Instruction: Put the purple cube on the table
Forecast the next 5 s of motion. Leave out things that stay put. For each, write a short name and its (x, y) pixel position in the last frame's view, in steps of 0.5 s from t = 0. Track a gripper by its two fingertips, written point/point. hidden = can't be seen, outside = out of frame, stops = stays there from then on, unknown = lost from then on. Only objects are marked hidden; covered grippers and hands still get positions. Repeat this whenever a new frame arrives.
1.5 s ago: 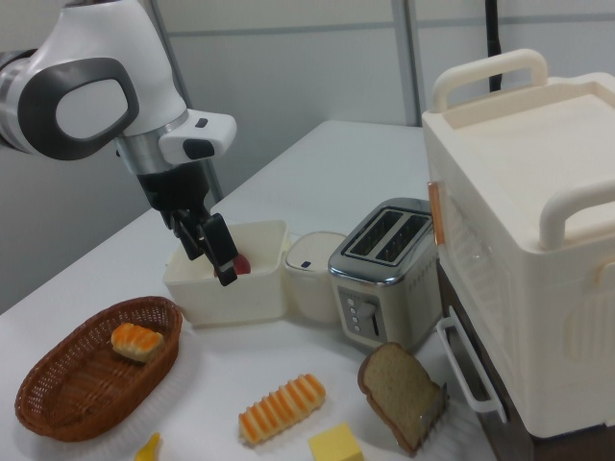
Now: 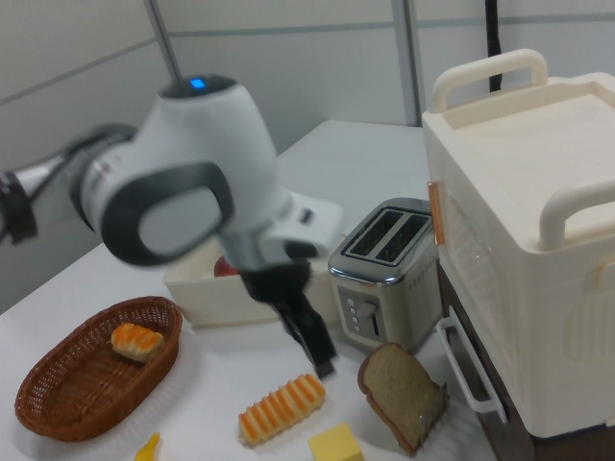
gripper: (325, 372)/(295, 331) outside/(379, 433) outside outside outside outside outside outside outside outside (371, 443)/(351, 416)

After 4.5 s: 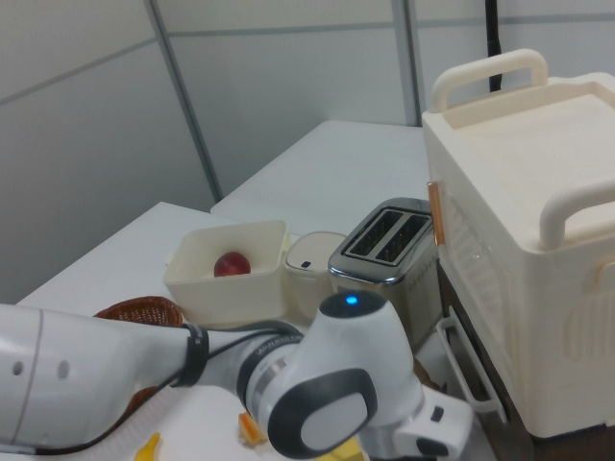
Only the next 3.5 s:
purple cube: hidden hidden (274, 410) (275, 435) (276, 459) hidden hidden hidden
gripper: outside (358, 435)/(339, 409) (300, 421)/(283, 401) (279, 431)/(263, 412) (282, 431)/(258, 402) (288, 356)/(267, 327) (232, 265)/(201, 239) (216, 261)/(184, 238)

